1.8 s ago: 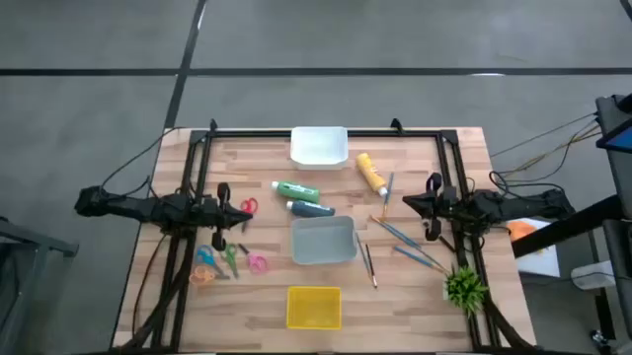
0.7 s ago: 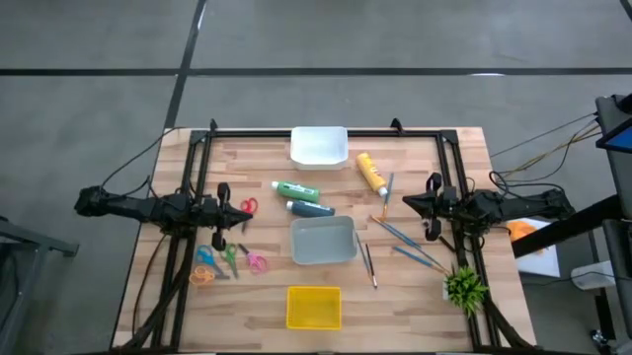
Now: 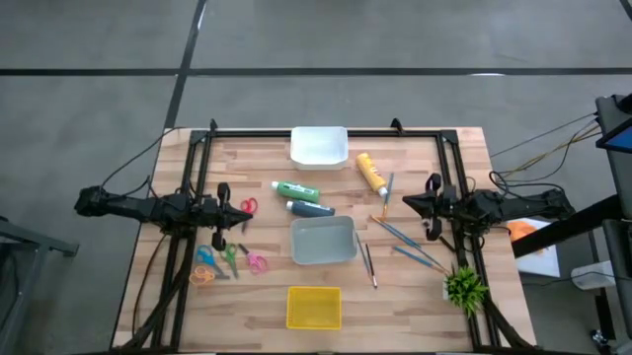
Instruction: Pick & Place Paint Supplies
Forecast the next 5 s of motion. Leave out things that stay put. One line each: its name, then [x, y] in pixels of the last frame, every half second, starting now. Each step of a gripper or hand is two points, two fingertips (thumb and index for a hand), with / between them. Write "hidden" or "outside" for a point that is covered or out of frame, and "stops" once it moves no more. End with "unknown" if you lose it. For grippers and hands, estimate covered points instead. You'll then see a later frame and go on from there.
robot's right gripper: [403, 199]/[403, 199] [411, 189]/[411, 188] [422, 155]/[422, 155] [395, 163]/[395, 163] [379, 172]/[379, 172] [377, 170]/[377, 170] [360, 180]/[360, 180] [357, 173]/[361, 169] [357, 172]/[366, 163] [361, 176]/[371, 167] [362, 179]/[375, 167]

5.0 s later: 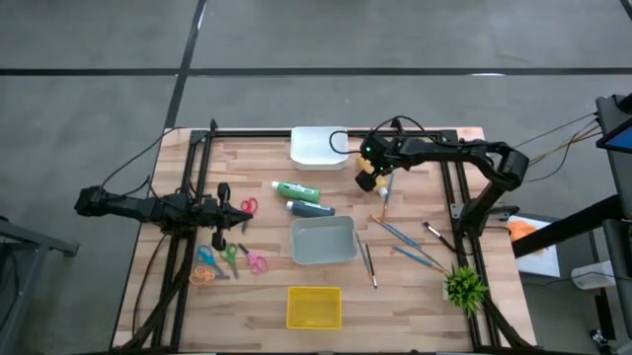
yellow paint bottle: [371, 174] [371, 175] [371, 172] [367, 166] [348, 147] [331, 132] [323, 136] [326, 138] [326, 139] [329, 142] [332, 146]
human hand: outside outside outside outside outside [366, 351]/[364, 334] [358, 345]/[352, 326] [357, 340]/[350, 320] [357, 341]/[351, 322] [360, 341]/[355, 322] [364, 340]/[358, 321]
robot's right gripper: [362, 179]/[375, 167] [362, 180]/[372, 169] [362, 178]/[370, 170] [363, 167]/[371, 158] [351, 149]/[352, 135] [324, 139]/[323, 126] [320, 147]/[319, 134] [319, 150]/[318, 138] [319, 152]/[319, 140] [322, 152]/[321, 141] [327, 157]/[327, 146]

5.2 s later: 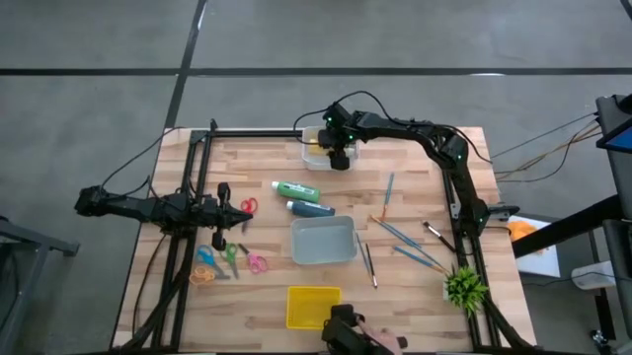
robot's right gripper: [326, 155]/[325, 144] [327, 154]/[327, 143] [327, 155]/[327, 144] [328, 156]/[328, 144] [328, 158]/[329, 147] [328, 159]/[329, 148] [328, 159]/[330, 144] [328, 160]/[331, 142] [328, 157]/[331, 139] [327, 159]/[328, 141] [319, 177]/[313, 163]

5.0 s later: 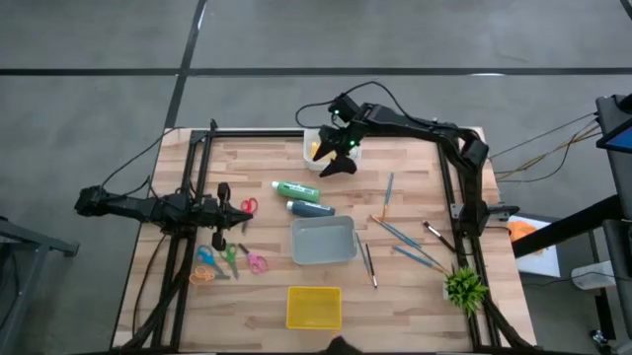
robot's right gripper: [319, 177]/[313, 163] [305, 201]/[300, 182] [289, 192]/[293, 171] [294, 186]/[300, 166] [296, 191]/[303, 172] [301, 195]/[307, 176] [297, 193]/[303, 175] [296, 194]/[302, 175] [298, 198]/[304, 180] stops

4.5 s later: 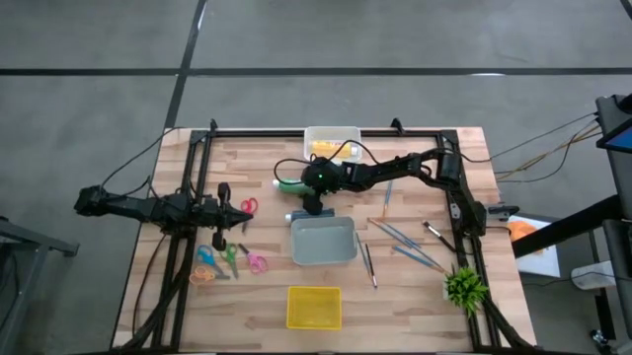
green paint bottle: [297, 188] [295, 186] [293, 183] [311, 156] [326, 152] [331, 155] [330, 158] [329, 161] stops
robot's right gripper: [298, 196]/[303, 181] [299, 194]/[303, 184] [296, 189]/[300, 179] [314, 162]/[318, 151] [335, 156]/[338, 145] [332, 163]/[334, 153] [331, 166]/[334, 156] [330, 169]/[333, 154] [327, 164]/[330, 148] [313, 195]/[313, 178] [308, 210]/[308, 194]

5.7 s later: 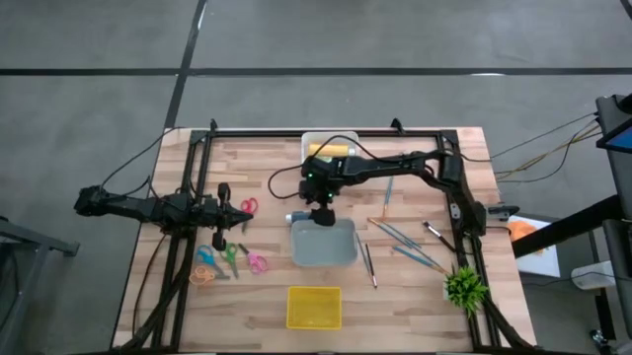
dark blue paint bottle: [311, 217] [312, 207] [312, 202] [312, 202] [312, 201] [312, 193] [319, 170] [330, 152] stops
robot's right gripper: [308, 221]/[307, 206] [310, 212]/[310, 196] [309, 209]/[310, 194] [309, 208]/[310, 194] [309, 205]/[309, 197] [307, 199]/[306, 191] [318, 172]/[318, 163] [332, 150]/[334, 141] [329, 153]/[330, 145] [326, 156]/[327, 148] [326, 158]/[327, 145]

